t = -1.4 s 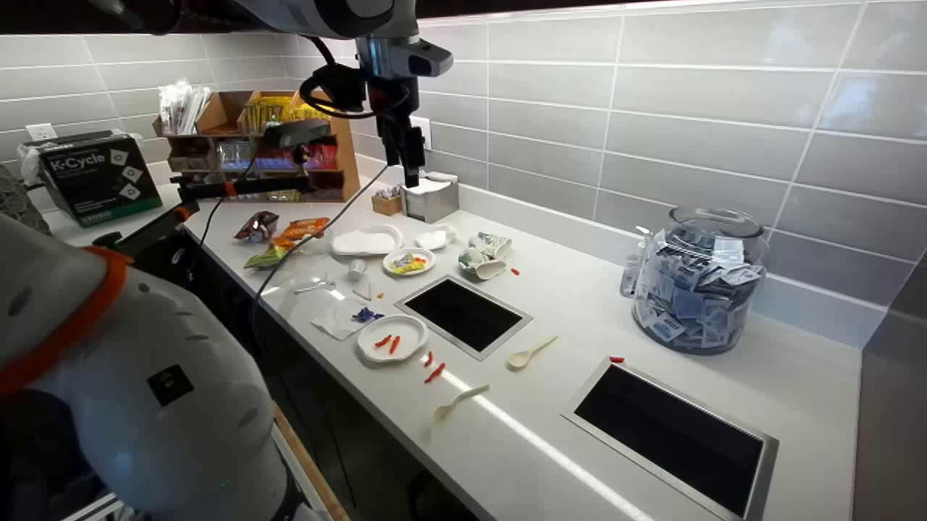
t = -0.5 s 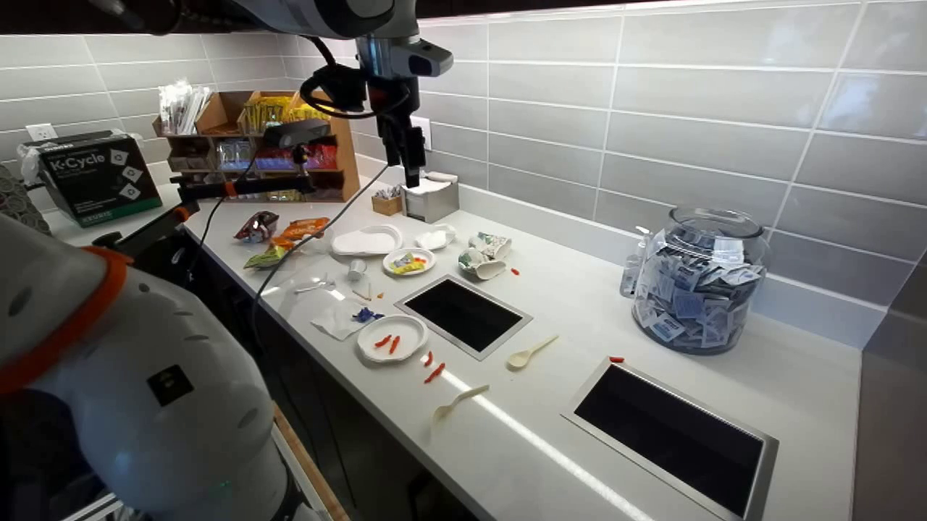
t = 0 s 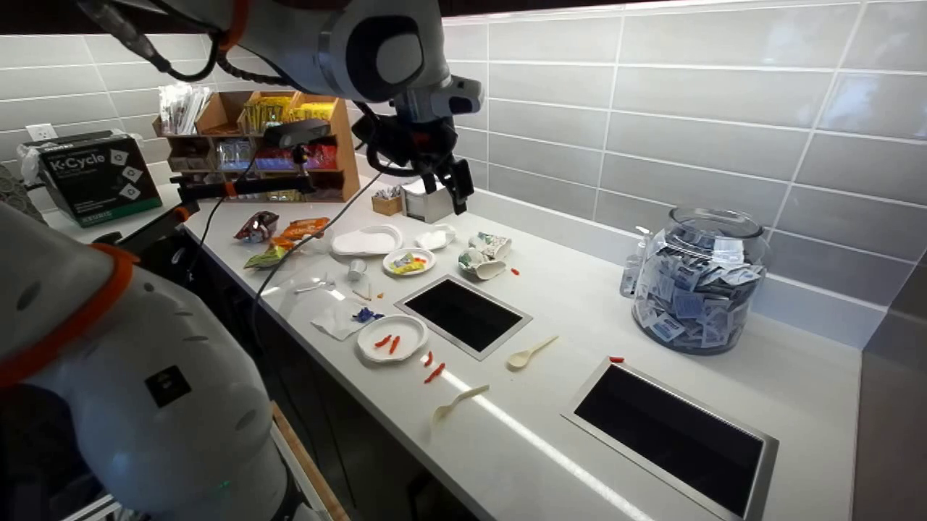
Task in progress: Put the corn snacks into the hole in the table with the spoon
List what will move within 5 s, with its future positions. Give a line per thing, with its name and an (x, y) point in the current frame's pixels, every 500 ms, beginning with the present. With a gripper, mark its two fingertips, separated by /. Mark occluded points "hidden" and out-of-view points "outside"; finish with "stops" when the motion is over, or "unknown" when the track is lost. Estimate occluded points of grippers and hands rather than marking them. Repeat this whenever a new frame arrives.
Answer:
gripper: (461, 212)/(433, 194) (465, 224)/(436, 202) (465, 224)/(436, 203) (503, 246)/(468, 234) (507, 280)/(472, 267) (506, 293)/(471, 278) (508, 297)/(474, 282) (518, 321)/(485, 304) (532, 329)/(499, 312) (535, 331)/(502, 314) (548, 337)/(515, 319)

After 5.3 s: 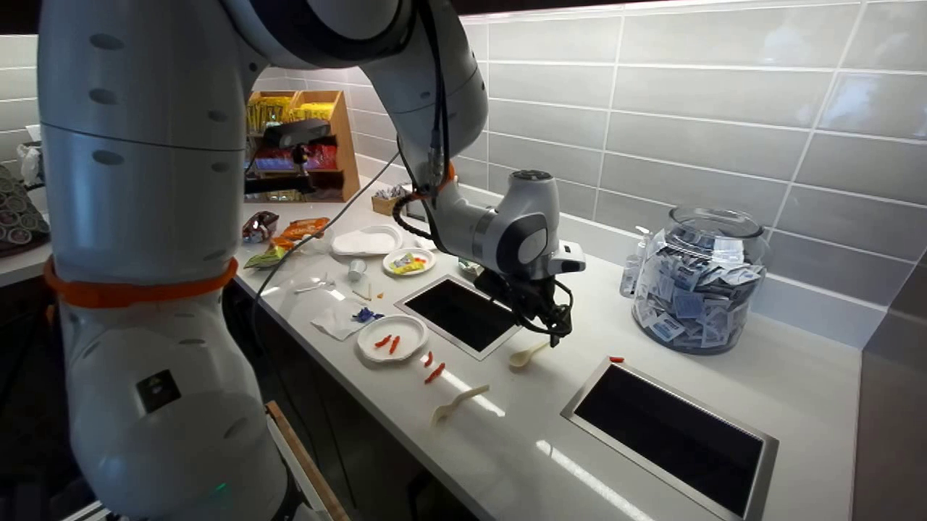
cream plastic spoon: (530, 353) (530, 353) (530, 353) (530, 353) (527, 349) (511, 331) (491, 311) (485, 309) (463, 308) (435, 313) (423, 324)
gripper: (553, 343)/(520, 324) (555, 348)/(523, 329) (555, 351)/(524, 332) (544, 346)/(530, 338) (541, 342)/(537, 339) (526, 329)/(522, 326) (502, 305)/(498, 302) (500, 303)/(496, 300) (469, 293)/(465, 291) (435, 299)/(430, 297) (423, 306)/(418, 305)

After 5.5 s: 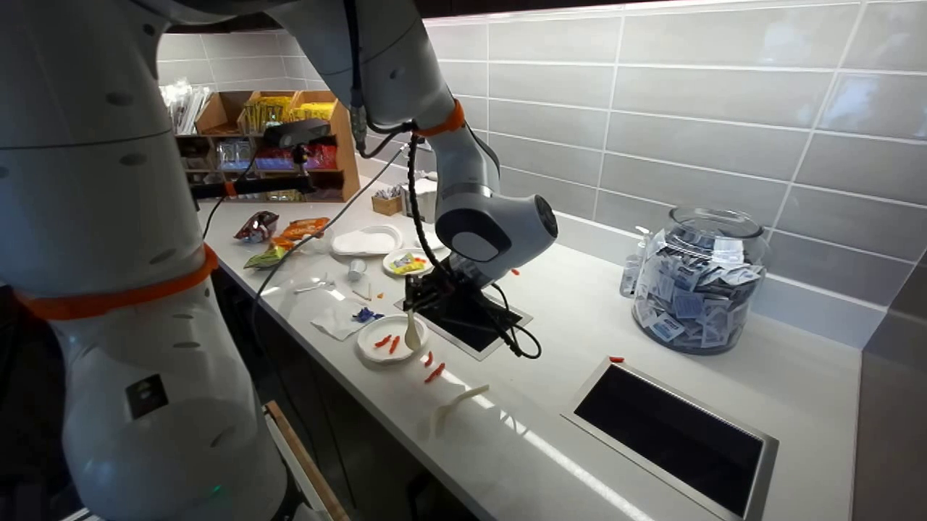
cream plastic spoon: (411, 330) (397, 344) (393, 351) (399, 352) (407, 351) (415, 349) (423, 345) (430, 341) (435, 335) (440, 328) (432, 331)
gripper: (411, 310)/(406, 308) (389, 324)/(384, 323) (385, 331)/(380, 331) (388, 334)/(383, 334) (397, 335)/(393, 335) (405, 330)/(401, 330) (415, 327)/(411, 328) (421, 323)/(417, 324) (425, 316)/(421, 317) stops

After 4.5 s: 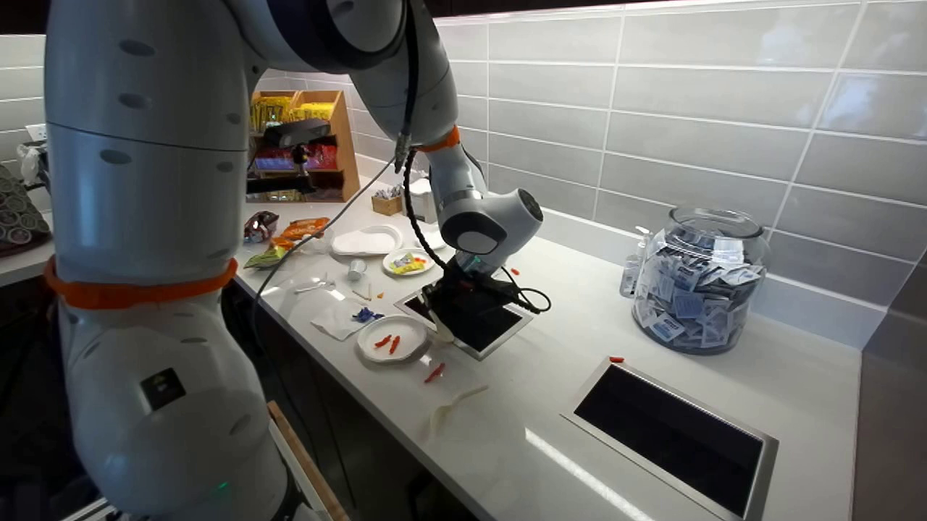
cream plastic spoon: (440, 327) (432, 331) (423, 336) (418, 349) (415, 361) (409, 364) (411, 367) (413, 369) (416, 368) (420, 362) (424, 357)
gripper: (428, 309)/(424, 310) (424, 309)/(420, 310) (412, 317)/(408, 318) (404, 329)/(400, 330) (400, 341)/(396, 342) (393, 344)/(389, 346) (393, 349)/(389, 351) (393, 350)/(389, 352) (398, 348)/(395, 349) (402, 342)/(398, 344) (405, 336)/(402, 338)

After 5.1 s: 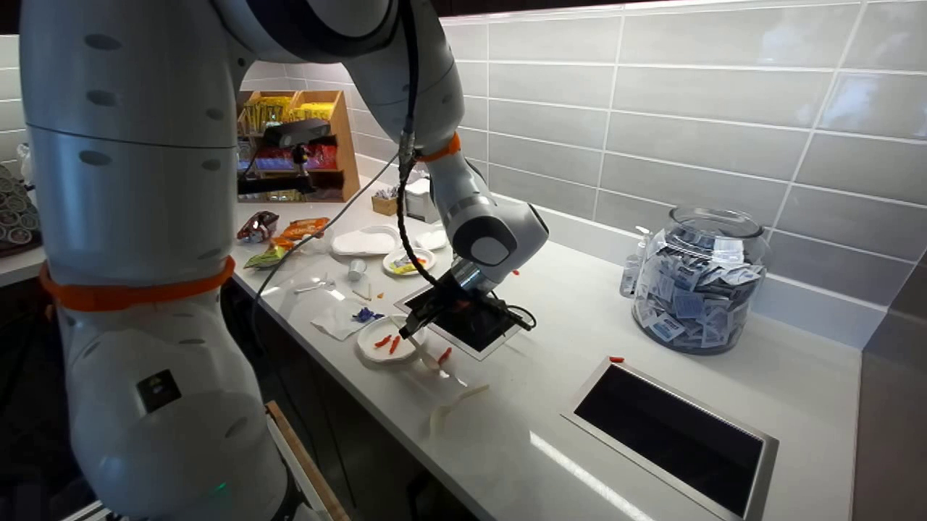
cream plastic spoon: (424, 356) (428, 353) (433, 348) (435, 341) (439, 335) (444, 327) (450, 320) (456, 313) (463, 307) (480, 302) (498, 299)
long red corn snack: (443, 356) (447, 352) (451, 347) (454, 340) hidden hidden hidden hidden hidden hidden hidden
gripper: (406, 335)/(402, 337) (408, 333)/(405, 335) (411, 329)/(408, 331) (414, 324)/(412, 325) (420, 316)/(417, 317) (423, 309)/(421, 311) (430, 304)/(427, 306) (447, 295)/(443, 296) (451, 293)/(447, 294) (459, 290)/(455, 291) (498, 283)/(493, 283)

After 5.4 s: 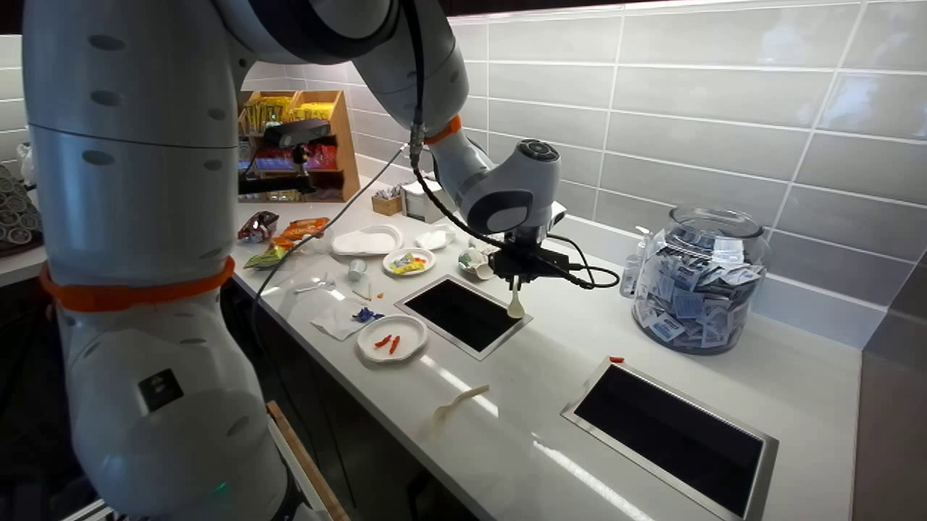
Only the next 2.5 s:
cream plastic spoon: (516, 301) (532, 313) (539, 329) (539, 335) (537, 339) (535, 343)
gripper: (516, 288)/(511, 288) (538, 301)/(532, 300) (550, 318)/(545, 317) (557, 333)/(542, 326) (573, 330)/(538, 315) (575, 314)/(537, 300)

